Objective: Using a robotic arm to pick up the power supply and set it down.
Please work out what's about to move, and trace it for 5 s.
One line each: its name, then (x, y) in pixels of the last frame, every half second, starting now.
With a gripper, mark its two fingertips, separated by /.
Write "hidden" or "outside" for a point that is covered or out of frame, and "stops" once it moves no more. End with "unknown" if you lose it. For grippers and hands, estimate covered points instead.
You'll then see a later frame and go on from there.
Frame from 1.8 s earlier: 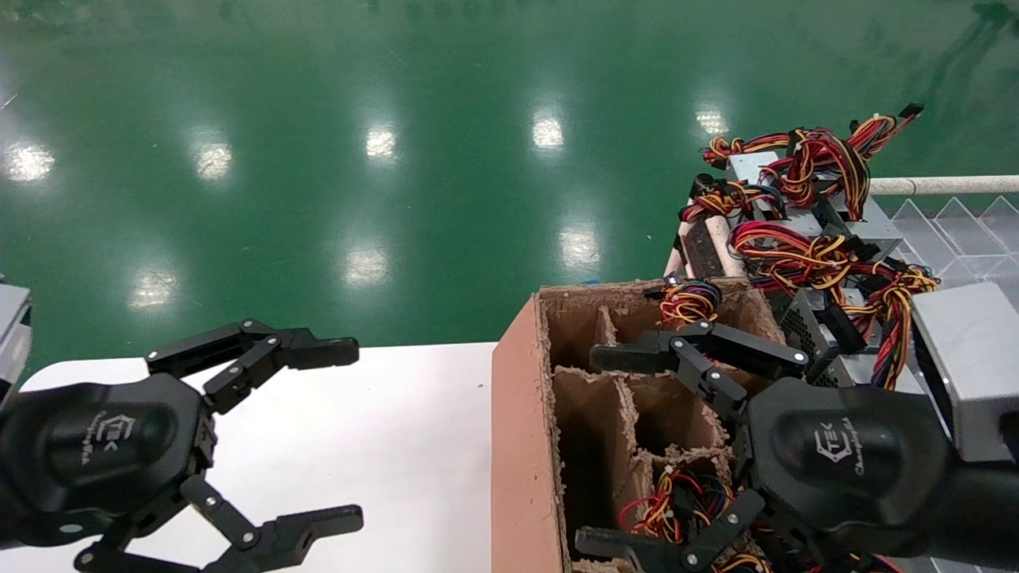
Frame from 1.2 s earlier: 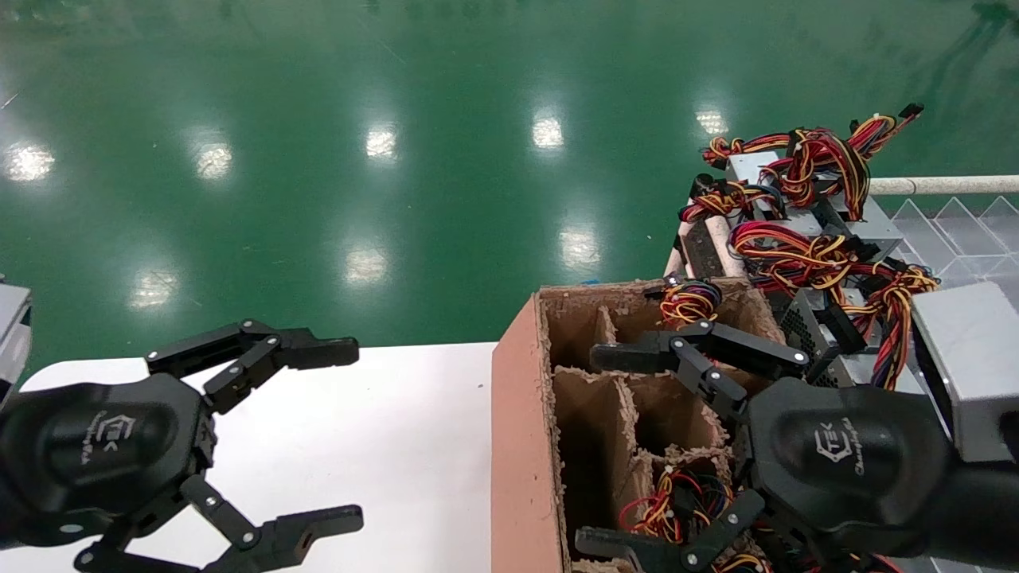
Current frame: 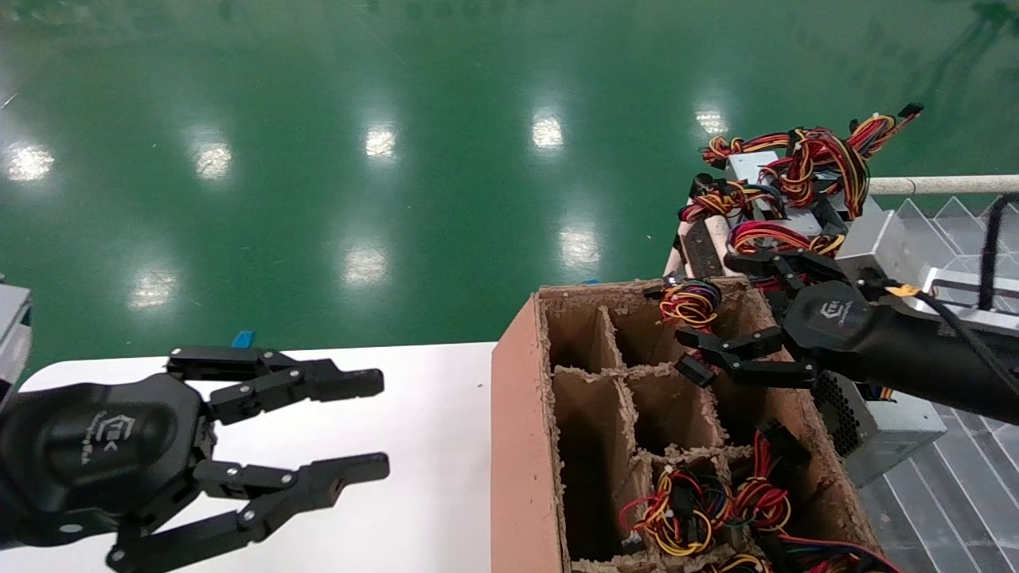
gray power supply with colored cables: (696, 326) (696, 326) (692, 331) (689, 328) (710, 294) (772, 235) (888, 195) (987, 199) (985, 228) (983, 256) (963, 244)
robot's left gripper: (379, 479)/(376, 379) (388, 443)/(386, 407) (388, 429)/(388, 420) stops
robot's right gripper: (698, 328)/(734, 270) (693, 329)/(724, 285) (691, 327)/(709, 301) (699, 315)/(704, 306) (718, 259)/(720, 255) (856, 109)/(859, 104) outside outside outside outside outside

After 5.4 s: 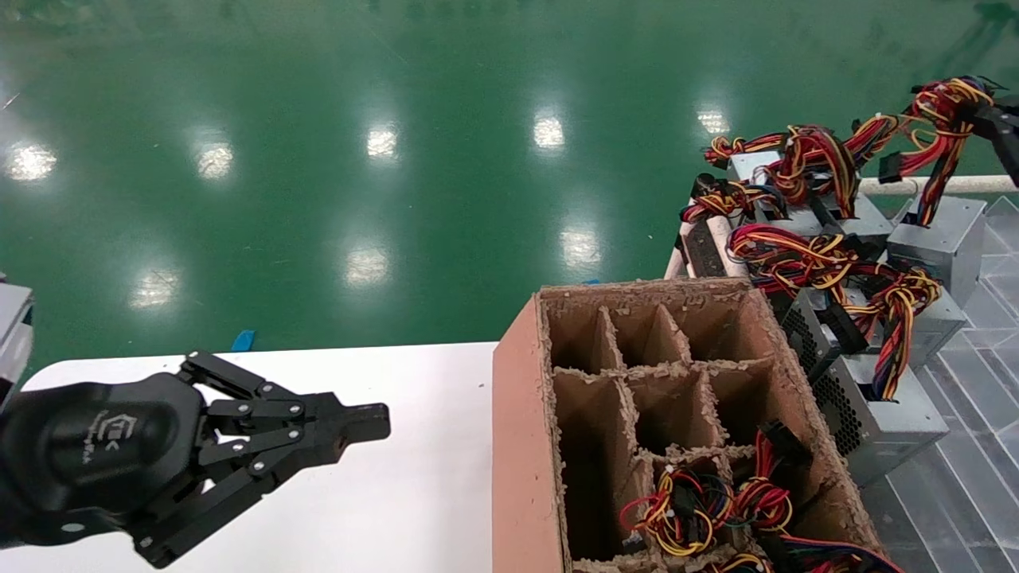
gray power supply with colored cables: (936, 210) (928, 193) (928, 196) (930, 200) (918, 192) (904, 181) (891, 172) stops
robot's right gripper: (996, 113)/(1001, 110) (968, 102)/(972, 99) (975, 110)/(979, 108) (976, 111)/(981, 109) (921, 89)/(925, 87) (905, 105)/(908, 104) (922, 92)/(929, 90) (925, 49)/(956, 35) (899, 28)/outside (841, 47)/outside (750, 128)/(808, 63)

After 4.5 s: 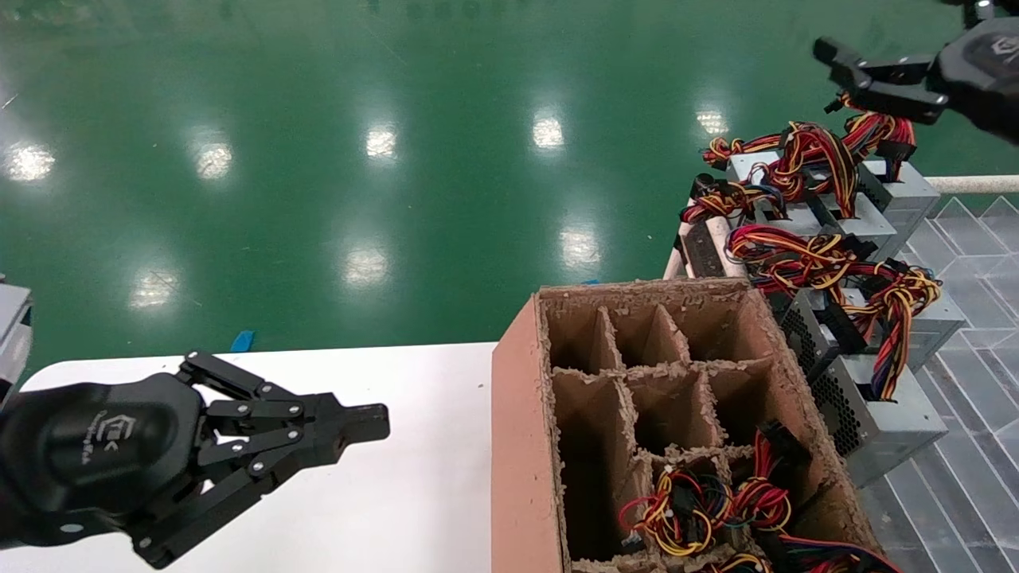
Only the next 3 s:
robot's left gripper: (389, 428)/(388, 420) (388, 434)/(388, 415) (384, 464)/(381, 390) (368, 500)/(366, 364) (358, 516)/(358, 355) stops
robot's right gripper: (846, 45)/outside (757, 120)/(816, 56) (660, 289)/(692, 200) (606, 544)/(610, 394) (606, 547)/(610, 397) (608, 528)/(613, 384) (609, 523)/(615, 380)

